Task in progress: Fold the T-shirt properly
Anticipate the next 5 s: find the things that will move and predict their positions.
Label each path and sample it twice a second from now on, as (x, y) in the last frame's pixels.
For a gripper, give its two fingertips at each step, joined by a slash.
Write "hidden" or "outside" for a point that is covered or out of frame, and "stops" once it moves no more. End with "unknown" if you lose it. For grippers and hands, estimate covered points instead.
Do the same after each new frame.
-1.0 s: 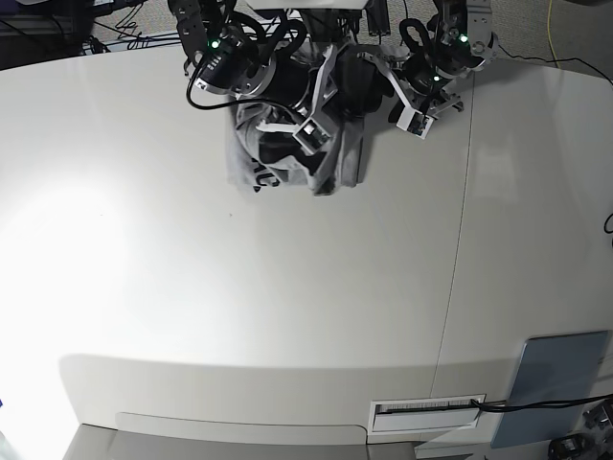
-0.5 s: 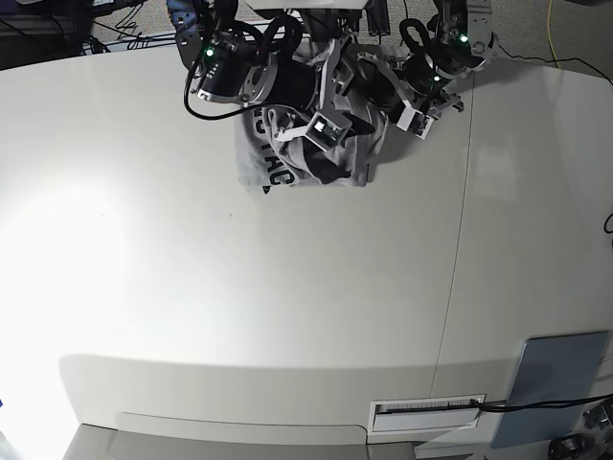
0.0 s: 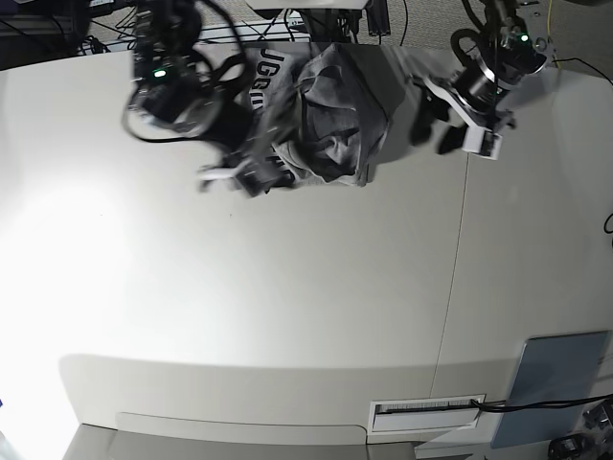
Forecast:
grey printed T-shirt: (308, 117) (308, 117) (308, 117) (312, 118) (321, 121) (370, 138) (370, 138) (370, 138) (371, 136) (380, 132) (383, 131)
robot's left gripper: (440, 155)/(416, 147) (393, 127)/(374, 114) (403, 160)/(380, 149) (361, 177)/(337, 163) (419, 202)/(417, 202) (468, 202)/(441, 193) (474, 139)/(450, 128) (441, 103)/(421, 95) (435, 101)/(433, 100) (496, 100)/(494, 99) (473, 113)/(472, 113)
robot's right gripper: (321, 151)/(303, 170) (154, 192)/(132, 203) (151, 192)/(130, 203) (153, 182)/(131, 192) (153, 182)/(131, 192) (153, 182)/(131, 192) (153, 183)/(132, 194) (153, 183)/(132, 194) (153, 183)/(132, 194) (153, 183)/(132, 194) (190, 200)/(189, 200)

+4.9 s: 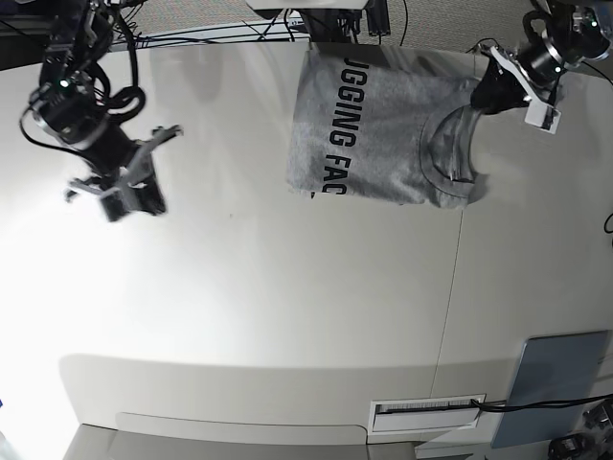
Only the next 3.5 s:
grey printed T-shirt: (383, 130) (382, 134) (382, 138) (382, 144) (385, 154) (387, 165) stops
robot's left gripper: (482, 114)/(476, 111) (422, 76)/(422, 76) (430, 85)/(430, 84) (441, 159)/(441, 159) (451, 228)/(451, 228) (494, 177)/(493, 177) (522, 32)/(521, 32) outside
robot's right gripper: (169, 198)/(165, 201) (277, 192)/(276, 193) (312, 193)/(312, 193) (270, 174)/(269, 174) (301, 131)/(301, 131) (202, 146)/(202, 146) (145, 1)/(144, 1) outside

